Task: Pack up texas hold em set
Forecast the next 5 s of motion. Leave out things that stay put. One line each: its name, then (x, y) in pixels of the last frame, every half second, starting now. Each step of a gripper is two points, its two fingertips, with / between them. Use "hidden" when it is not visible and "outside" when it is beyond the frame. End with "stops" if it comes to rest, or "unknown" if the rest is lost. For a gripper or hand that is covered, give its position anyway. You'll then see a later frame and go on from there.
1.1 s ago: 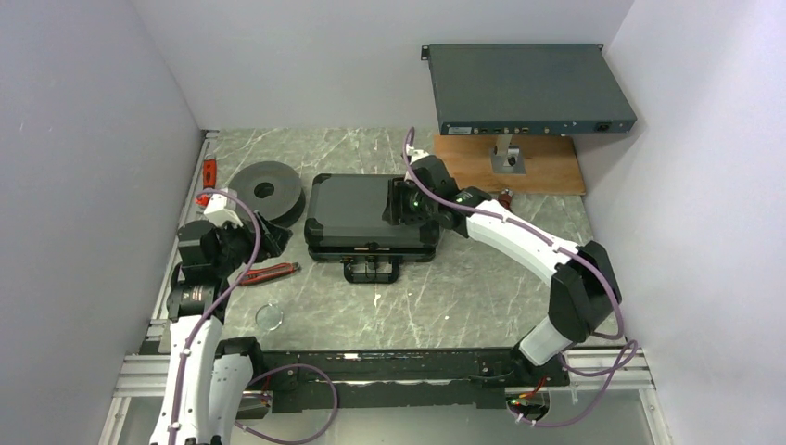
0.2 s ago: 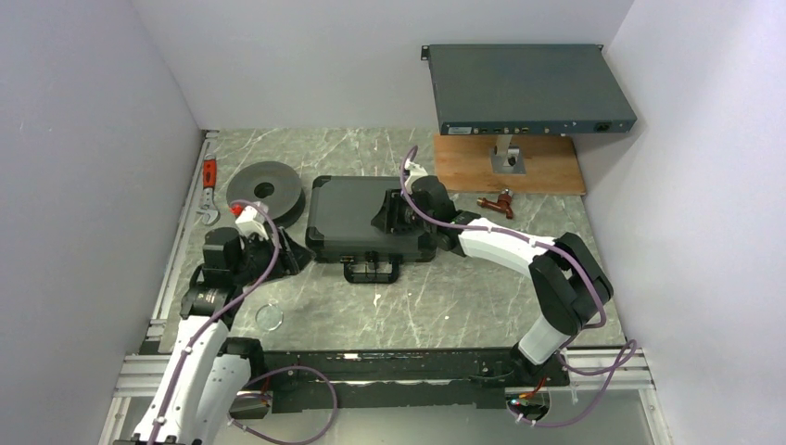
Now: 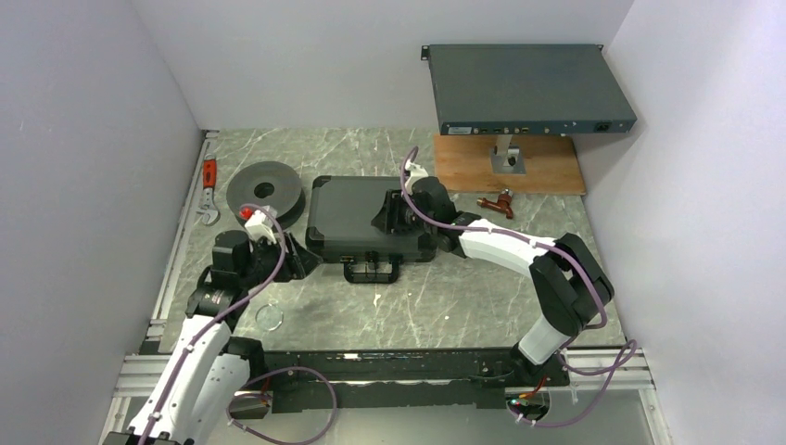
robot's left gripper: (303, 260)/(321, 259) (318, 272)/(331, 268) (336, 278)/(343, 275) (352, 280)/(353, 280) (366, 279)/(366, 279) (366, 276)/(366, 276) (362, 287)/(362, 287) (367, 284)/(367, 284) (371, 280)/(371, 280) (377, 270)/(377, 270) (374, 258)/(374, 258)

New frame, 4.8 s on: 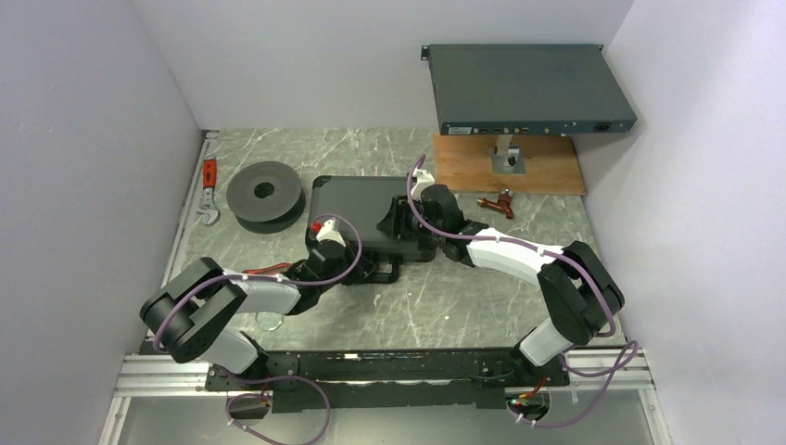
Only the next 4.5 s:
robot's left gripper: (374, 264)/(374, 264) (375, 258)/(375, 258) (375, 264)/(375, 264) (381, 265)/(381, 265) (359, 266)/(359, 266) (338, 266)/(339, 266) (298, 266)/(315, 261) (258, 252)/(294, 247) (232, 240)/(276, 243) (230, 242)/(274, 246)
robot's right gripper: (379, 232)/(392, 229) (379, 233)/(392, 230) (378, 232)/(391, 230) (377, 231)/(389, 228) (375, 227)/(387, 225) (375, 225)/(388, 223) (382, 234)/(400, 230) (381, 215)/(409, 203) (403, 191)/(436, 181) (421, 179)/(456, 179)

